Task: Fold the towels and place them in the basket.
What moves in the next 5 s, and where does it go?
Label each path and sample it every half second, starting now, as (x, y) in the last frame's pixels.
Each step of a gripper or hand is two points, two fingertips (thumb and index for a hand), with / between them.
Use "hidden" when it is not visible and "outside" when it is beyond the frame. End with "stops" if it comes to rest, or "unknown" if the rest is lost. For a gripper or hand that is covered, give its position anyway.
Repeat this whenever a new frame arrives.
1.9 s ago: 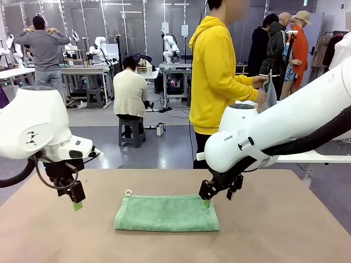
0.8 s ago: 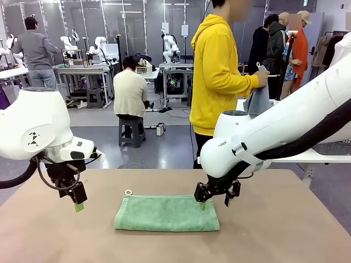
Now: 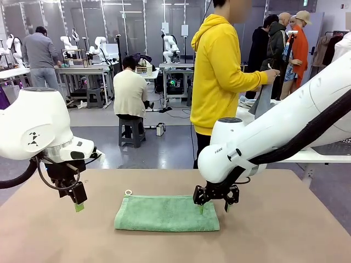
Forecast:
green towel: (167, 213) (167, 213) (168, 213) (176, 212) (184, 210) (191, 209) (184, 209) (178, 210) (171, 211) stops
blue-gray towel: (263, 94) (262, 92) (273, 96) (272, 100) (272, 103) (271, 107) hidden hidden hidden hidden hidden
hand on the left: (275, 70)/(279, 73) (275, 60)/(278, 64) (295, 72)/(297, 75) outside outside outside outside outside outside outside outside
hand on the right: (260, 87)/(259, 90) (252, 87)/(251, 90) (265, 71)/(268, 72) outside outside outside outside outside outside outside outside
robot's right gripper: (226, 212)/(202, 211) (219, 215)/(207, 215) (211, 215)/(210, 215) (211, 214)/(209, 214) (219, 208)/(217, 208) (227, 193)/(225, 193) (203, 187)/(202, 187) (176, 191)/(174, 191) (164, 201)/(163, 201) (166, 202)/(152, 202) (168, 199)/(144, 196)

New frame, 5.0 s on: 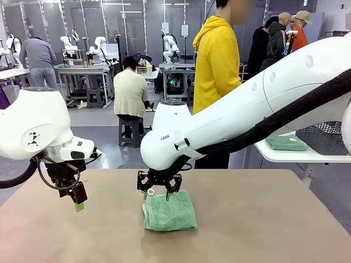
white towel: hidden hidden hidden hidden hidden hidden hidden hidden (249, 102) (243, 105) (234, 120)
hand on the right: outside outside outside outside outside outside outside outside (252, 95)/(255, 98) (247, 94)/(250, 98) (236, 105)/(240, 111)
robot's right gripper: (168, 199)/(144, 196) (171, 200)/(145, 197) (171, 199)/(146, 196) (171, 198)/(145, 196) (171, 197)/(146, 195) (197, 173)/(175, 164) (216, 186)/(197, 171) (205, 206)/(189, 189) (203, 208)/(187, 191) (201, 205)/(186, 188) (198, 211)/(184, 194)

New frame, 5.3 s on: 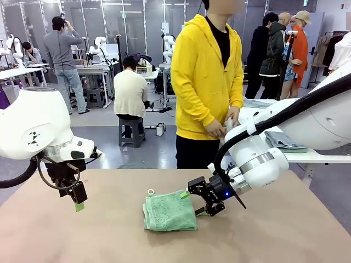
green towel: (170, 212) (169, 211) (166, 211) (166, 211) (178, 209) (209, 203) (240, 198) (259, 197) (269, 198) stops
white towel: (228, 134) (196, 148) (169, 149) (181, 153) (184, 157) (172, 161) (160, 165) (157, 165) (160, 161) (163, 118) (165, 121)
hand on the left: (224, 129)/(224, 135) (198, 130)/(196, 136) (171, 130)/(168, 136) (176, 135)/(175, 142) (174, 139)/(173, 147) (158, 143)/(157, 150) (143, 147)/(141, 152) (135, 143)/(133, 148) (133, 135)/(130, 140) (124, 76)/(125, 81) (124, 86)/(125, 91)
hand on the right: (227, 117)/(233, 124) (203, 126)/(206, 133) (186, 136)/(188, 141) (196, 134)/(196, 140) (198, 134)/(198, 141) (189, 138)/(190, 144) (181, 141)/(182, 147) (182, 140)/(182, 146) (189, 137)/(189, 143) (206, 86)/(201, 92) (205, 92)/(200, 98)
robot's right gripper: (195, 214)/(182, 197) (182, 208)/(180, 205) (182, 207)/(181, 206) (182, 207)/(181, 206) (182, 207)/(181, 206) (207, 194)/(206, 193) (253, 189)/(252, 188) (283, 192)/(283, 191) (292, 198)/(284, 191) (296, 195)/(287, 188) (304, 187)/(290, 177)

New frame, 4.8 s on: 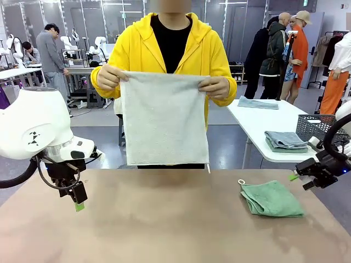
white towel: (165, 118) (164, 131) (161, 171) (163, 209) stops
hand on the left: (126, 74)/(127, 79) (122, 99)/(122, 104) (121, 115)/(121, 121) (132, 172)/(129, 178) (129, 169)/(127, 175) (130, 170)/(125, 175) (151, 171)/(146, 176) (172, 167)/(167, 173) (230, 131)/(230, 134) outside outside
hand on the right: (203, 80)/(199, 85) (208, 104)/(202, 111) (207, 117)/(202, 125) (199, 170)/(197, 178) (203, 163)/(205, 172) (202, 149)/(205, 156) (210, 145)/(213, 150) (214, 137)/(216, 142) (235, 115)/(239, 117) outside outside
robot's left gripper: (79, 210)/(65, 196) (79, 210)/(65, 196) (79, 210)/(65, 196) (79, 210)/(65, 196) (77, 184)/(69, 165) (77, 166)/(75, 147) (67, 174)/(68, 154) (80, 174)/(84, 151) (92, 208)/(103, 183) (98, 230)/(108, 204) (100, 230)/(109, 204)
robot's right gripper: (303, 190)/(289, 180) (304, 188)/(290, 178) (304, 188)/(290, 178) (304, 188)/(290, 178) (301, 165)/(290, 163) (285, 139)/(287, 149) (284, 138)/(292, 155) (280, 141)/(288, 157) (245, 178)/(251, 198) (229, 206)/(234, 231) (229, 209)/(234, 234)

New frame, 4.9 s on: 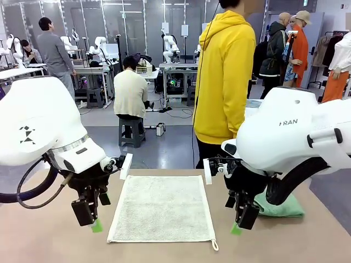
blue-gray towel: (257, 104) (255, 104) (252, 105) (247, 106) (256, 102) (276, 89) (281, 96) (265, 117) (256, 119) stops
hand on the left: outside (234, 136)/(231, 141) (250, 98)/(251, 103) (255, 103)/(255, 108) (271, 98)/(274, 103) (292, 76)/(295, 79) (291, 82)/(294, 86) (271, 108)/(271, 113) (272, 108)/(272, 114) (272, 120)/(271, 126) (264, 121)/(262, 129)
hand on the right: outside (242, 102)/(246, 101) (250, 91)/(253, 90) (247, 85)/(251, 83) (254, 79)/(260, 76) (270, 68)/(275, 64) (279, 61)/(284, 58) outside outside outside outside
robot's left gripper: (100, 230)/(109, 204) (99, 236)/(108, 210) (100, 247)/(109, 222) (106, 251)/(114, 225) (107, 251)/(115, 226) (107, 252)/(115, 228) (108, 253)/(115, 228) (112, 247)/(113, 242) (112, 247)/(114, 239) (113, 243)/(114, 242) (113, 241)/(114, 241)
robot's right gripper: (229, 209)/(234, 234) (224, 213)/(228, 239) (212, 225)/(213, 252) (209, 224)/(211, 249) (211, 225)/(213, 249) (211, 227)/(213, 251) (212, 229)/(214, 252) (212, 232)/(213, 251) (212, 234)/(213, 246) (212, 238)/(212, 240) (213, 237)/(213, 239)

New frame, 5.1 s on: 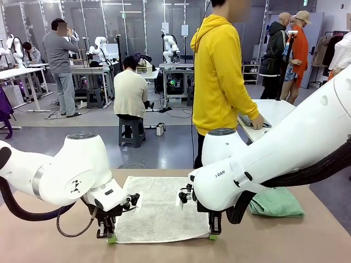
white towel: (163, 210) (162, 209) (161, 207) (159, 205) (159, 205) (159, 203) (159, 198) (160, 194) stops
blue-gray towel: (254, 121) (256, 116) (254, 115) hidden hidden hidden hidden (285, 138) stops
hand on the left: (263, 121)/(261, 129) (264, 109)/(265, 115) (255, 104)/(254, 109) outside outside outside outside (295, 138)/(292, 146) (267, 144)/(265, 151) (247, 145)/(244, 150) (249, 144)/(246, 148)
robot's left gripper: (113, 242)/(114, 241) (113, 242)/(113, 241) (109, 232)/(109, 231) (108, 216)/(108, 216) (120, 197)/(120, 196) (125, 187)/(125, 186) (124, 181)/(124, 181) (122, 179)/(122, 179) (122, 181)/(122, 180) (124, 183)/(123, 174) (124, 181)/(122, 169)
robot's right gripper: (213, 237)/(213, 239) (213, 236)/(213, 239) (214, 220)/(214, 222) (212, 207)/(212, 209) (200, 190)/(200, 192) (195, 182)/(195, 184) (194, 175)/(194, 176) (196, 173)/(196, 174) (199, 175)/(199, 176) (199, 170)/(197, 180) (198, 165)/(194, 178)

